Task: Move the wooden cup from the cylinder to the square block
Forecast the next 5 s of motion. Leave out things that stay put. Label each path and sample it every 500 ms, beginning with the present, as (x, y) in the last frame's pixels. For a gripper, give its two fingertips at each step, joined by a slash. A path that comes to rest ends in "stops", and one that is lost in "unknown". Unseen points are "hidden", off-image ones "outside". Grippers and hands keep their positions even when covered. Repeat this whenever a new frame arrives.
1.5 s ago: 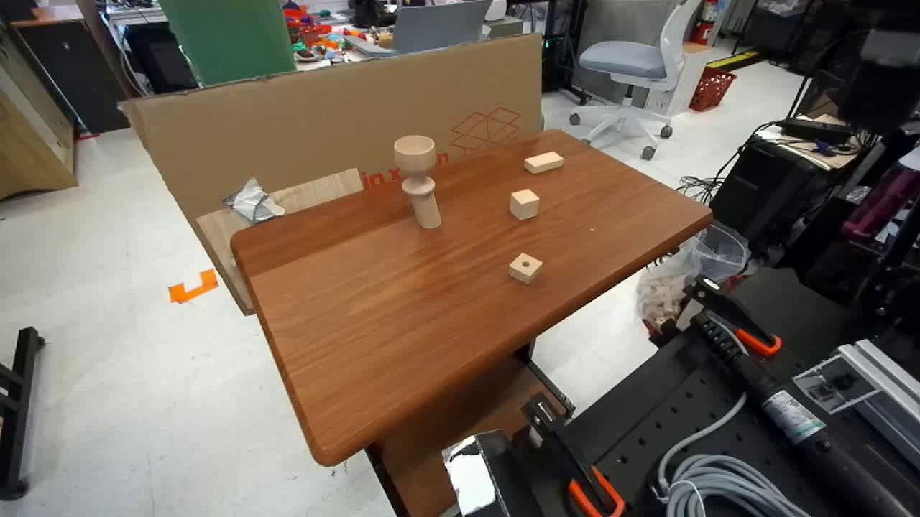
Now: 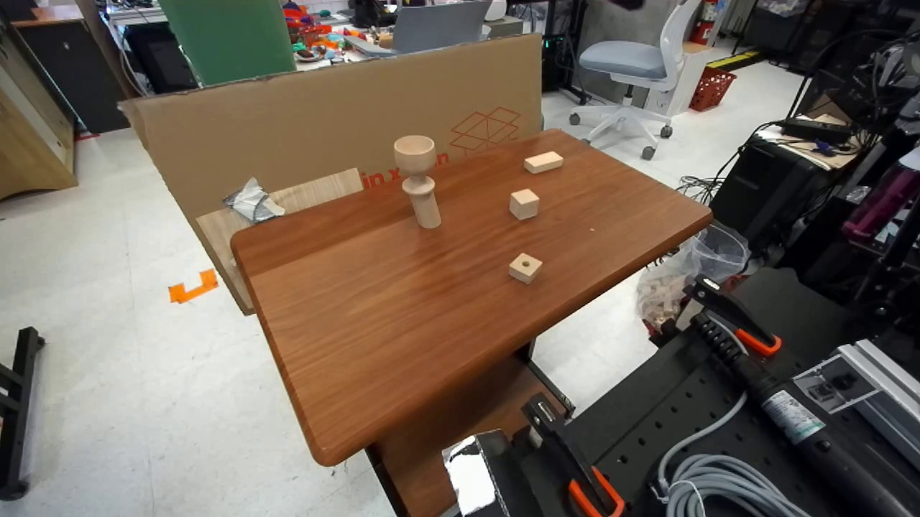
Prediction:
wooden cup: (415, 162) (415, 162) (415, 162) (415, 162) (415, 162) (415, 162) (416, 162) (420, 161) (431, 161) (443, 175) (462, 229)
gripper: outside/(627, 2) (560, 6)/(470, 21) (477, 42)/(399, 63) (458, 78)/(386, 101) (452, 105)/(386, 130) (453, 129)/(392, 156) (449, 147)/(400, 171) (435, 154)/(403, 169) (440, 125)/(405, 141) (466, 169)/(431, 192) (487, 222)/(454, 250)

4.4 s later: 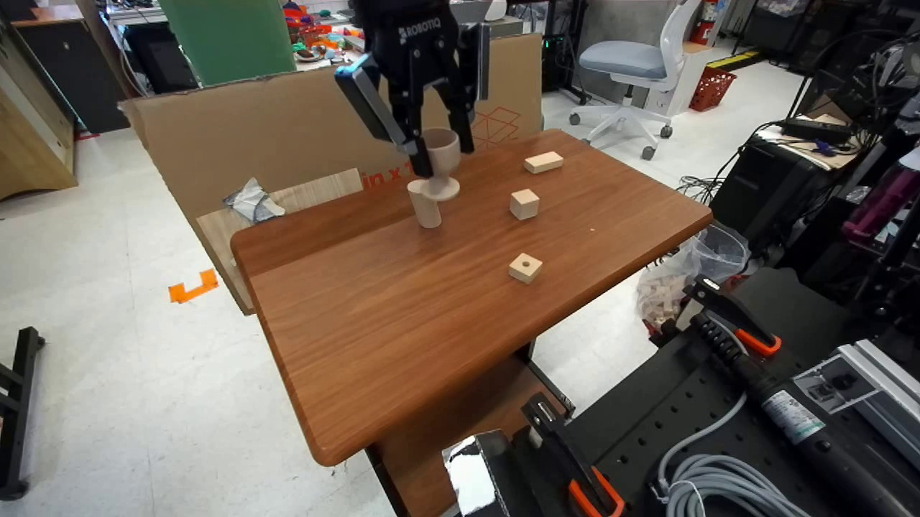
wooden cup: (440, 161) (455, 228) (490, 237) (514, 235) (523, 228) (529, 228) (532, 234) (534, 239) (532, 241) stops
gripper: (464, 151)/(429, 173) (481, 217)/(447, 246) (514, 227)/(482, 253) (537, 226)/(505, 250) (545, 220)/(513, 243) (554, 218)/(521, 240) (556, 225)/(524, 247) (558, 234)/(526, 256) (555, 234)/(523, 257) (554, 227)/(524, 251) (555, 221)/(519, 251)

